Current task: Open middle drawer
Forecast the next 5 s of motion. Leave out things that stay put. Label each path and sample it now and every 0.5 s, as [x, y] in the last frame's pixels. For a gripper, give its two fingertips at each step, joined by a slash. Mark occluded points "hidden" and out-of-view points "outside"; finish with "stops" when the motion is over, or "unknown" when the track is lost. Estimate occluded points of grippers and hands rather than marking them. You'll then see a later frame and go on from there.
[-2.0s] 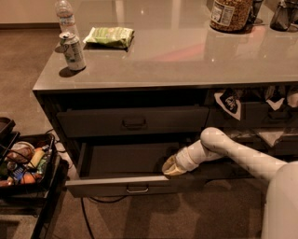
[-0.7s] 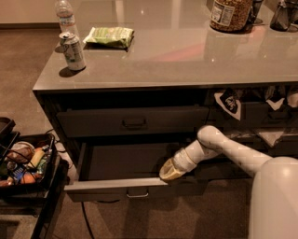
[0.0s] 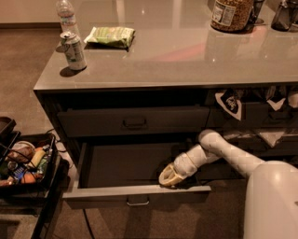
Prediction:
dark gray drawer: [136, 171] [136, 173] [136, 174] [136, 174] [136, 174] [136, 174] [136, 174] [136, 174] [136, 174] [136, 176] [136, 180]
gripper: [159, 182]/[162, 184] [162, 187]/[164, 190] [163, 185]/[165, 188] [162, 182]/[164, 185] [160, 181]/[163, 184] [159, 180]/[161, 182] [158, 179]/[160, 181] [157, 179]/[159, 181] [156, 184]/[158, 186] [154, 191]/[157, 193] [154, 197]/[156, 200]

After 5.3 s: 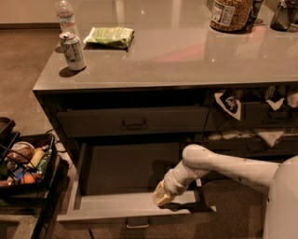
dark gray drawer: [136, 183] [137, 187] [137, 191] [137, 195] [138, 199] [138, 202] stops
gripper: [153, 202]/[156, 204] [152, 209]/[155, 212] [152, 218]/[155, 221] [153, 225]/[156, 227] [154, 231]/[157, 234] [154, 232]/[157, 235] [152, 222]/[155, 225] [151, 212]/[154, 214] [154, 198]/[157, 201] [161, 190]/[163, 194] [171, 199]/[172, 203]

